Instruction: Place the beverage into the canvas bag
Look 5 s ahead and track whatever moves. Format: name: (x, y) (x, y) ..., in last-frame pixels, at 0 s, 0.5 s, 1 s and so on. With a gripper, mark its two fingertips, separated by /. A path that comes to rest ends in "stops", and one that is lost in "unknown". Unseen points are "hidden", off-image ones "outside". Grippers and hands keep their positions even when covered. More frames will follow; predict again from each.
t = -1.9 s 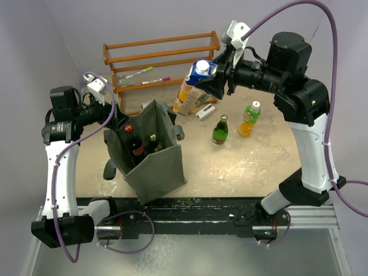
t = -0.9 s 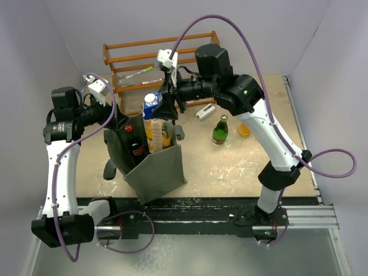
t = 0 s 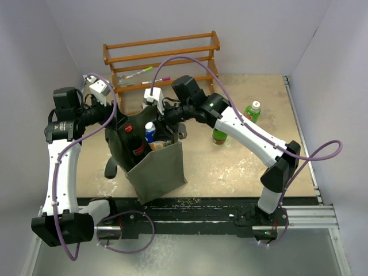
blue and orange juice carton: (157, 144) (158, 149) (159, 151) (158, 153) (157, 156) (158, 156) (160, 157) (161, 161) stops
robot's right gripper: (152, 138)/(154, 127) (154, 143)/(154, 132) (156, 147)/(155, 135) (155, 148)/(154, 137) (154, 151)/(152, 140) (156, 150)/(155, 139) (159, 146)/(159, 130) (159, 138)/(159, 117) (159, 137)/(159, 113) (160, 123)/(164, 95) (197, 107)/(210, 84)

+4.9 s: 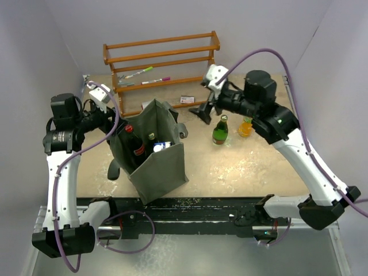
orange drink bottle with green label: (249, 120) (249, 120) (249, 120) (249, 120) (249, 120) (249, 121) (249, 124) (245, 122) (229, 113) (212, 100) (172, 103)
robot's right gripper: (189, 108)/(200, 84) (232, 105)/(251, 92) (245, 102)/(263, 95) (246, 105)/(259, 100) (249, 106)/(259, 102) (251, 106)/(256, 104) (251, 109)/(256, 106) (249, 106)/(254, 102) (233, 98)/(239, 92) (217, 81)/(221, 73) (169, 84)/(172, 74)

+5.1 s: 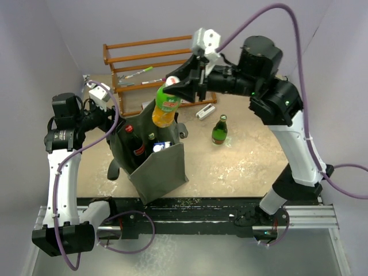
orange drink bottle with green label: (167, 103) (141, 135) (135, 146) (133, 153) (135, 157) (137, 161) (139, 164) (139, 165) stops
robot's left gripper: (115, 111)/(127, 119) (111, 109)/(124, 116) (111, 110)/(123, 116) (112, 110)/(123, 116) (112, 111)/(124, 116) (113, 111)/(124, 117) (113, 111)/(124, 117) (107, 111)/(120, 116) stops
robot's right gripper: (163, 88)/(165, 77) (127, 125)/(127, 116) (121, 133)/(121, 125) (119, 141)/(119, 133) (122, 148)/(122, 141) (128, 154)/(128, 147) (130, 158)/(129, 151) (130, 159)/(129, 152) stops

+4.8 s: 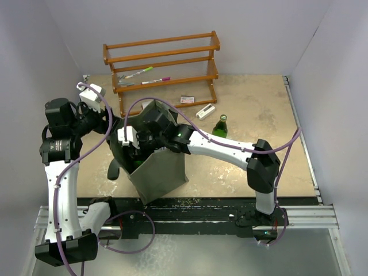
robot's right gripper: (132, 160)/(131, 151) (132, 161)/(131, 149) (136, 167)/(134, 148) (137, 164)/(135, 143) (139, 159)/(137, 135) (153, 137)/(155, 111) (209, 94)/(224, 74) (225, 99)/(242, 84) (230, 113)/(245, 103) (218, 122)/(230, 112) (216, 126)/(224, 119)

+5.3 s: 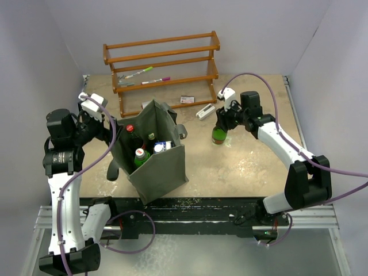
green glass bottle: (220, 131) (220, 132) (221, 136) (221, 135) (218, 121) (205, 116) (174, 121) (152, 134) (149, 148) (150, 158) (152, 163)
robot's right gripper: (216, 124)/(223, 118) (218, 123)/(222, 119) (220, 127)/(224, 123) (218, 129)/(222, 125) (213, 109)/(217, 104) (197, 99)/(201, 91) (155, 103)/(158, 94) (137, 129)/(138, 121) (138, 144)/(138, 135) (138, 153)/(138, 145) (140, 164)/(139, 158)

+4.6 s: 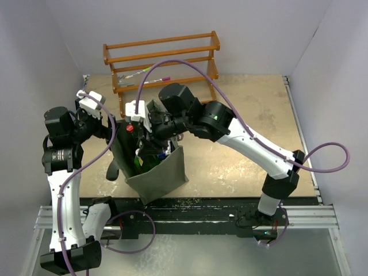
robot's left gripper: (101, 112)/(121, 122) (102, 113)/(121, 122) (102, 113)/(121, 123) (103, 114)/(122, 123) (101, 114)/(120, 123) (101, 113)/(120, 123) (101, 113)/(120, 123) (101, 113)/(120, 123) (100, 113)/(120, 123) (93, 106)/(115, 114) (81, 96)/(106, 102)
robot's right gripper: (137, 155)/(137, 147) (140, 166)/(140, 159) (142, 168)/(140, 162) (149, 175)/(146, 170) (149, 175)/(146, 169) (150, 177)/(147, 171) (148, 176)/(144, 170) (150, 177)/(145, 167) (151, 175)/(146, 164) (155, 152)/(153, 136) (209, 105)/(222, 90)

